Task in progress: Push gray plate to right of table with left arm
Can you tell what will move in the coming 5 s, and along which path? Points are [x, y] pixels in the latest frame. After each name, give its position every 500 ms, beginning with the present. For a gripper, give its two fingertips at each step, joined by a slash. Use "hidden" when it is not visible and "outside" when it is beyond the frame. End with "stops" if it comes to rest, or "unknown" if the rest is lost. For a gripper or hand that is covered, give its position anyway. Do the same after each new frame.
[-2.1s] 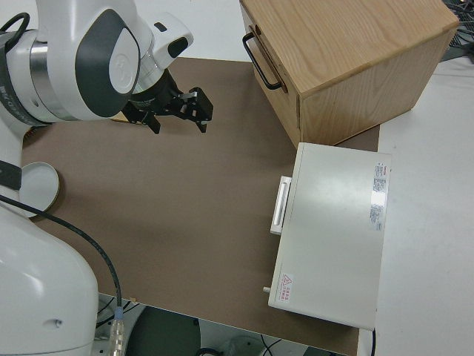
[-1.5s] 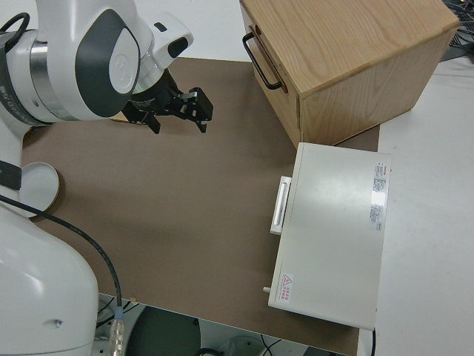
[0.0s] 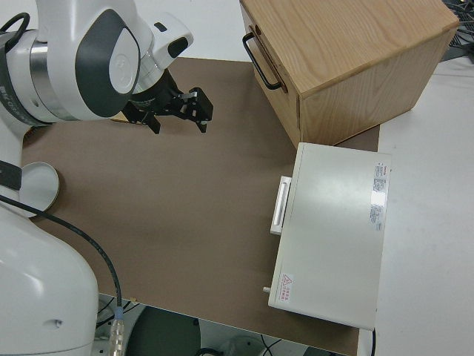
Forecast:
gray plate: [33, 190] [33, 190] [33, 190] [33, 190] [33, 190] [33, 190] [36, 189] [38, 189] [45, 190] [63, 196] [84, 202]
left gripper: outside outside outside outside outside [12, 192]/[11, 195] [14, 191]/[12, 194] [16, 190]/[14, 193] [22, 191]/[20, 195] [40, 198]/[37, 201] [60, 205]/[58, 208]

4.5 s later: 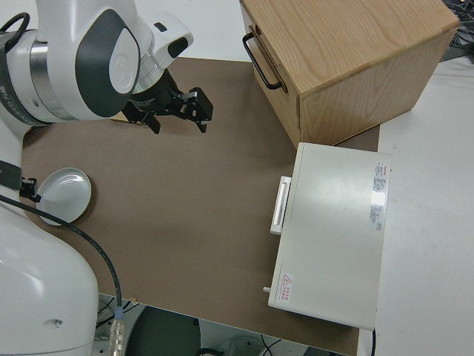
gray plate: [64, 197] [85, 203] [107, 209] [125, 213] [135, 214] [142, 214] [146, 214] stops
left gripper: [41, 198]/[39, 202] [61, 205]/[59, 209] [82, 212]/[80, 216] [99, 218]/[97, 222] [109, 219]/[107, 223] [116, 220]/[113, 224] [121, 220]/[111, 226] [126, 220]/[104, 229] [103, 204]/[77, 214] [66, 180]/[39, 191] [30, 156]/[2, 167]

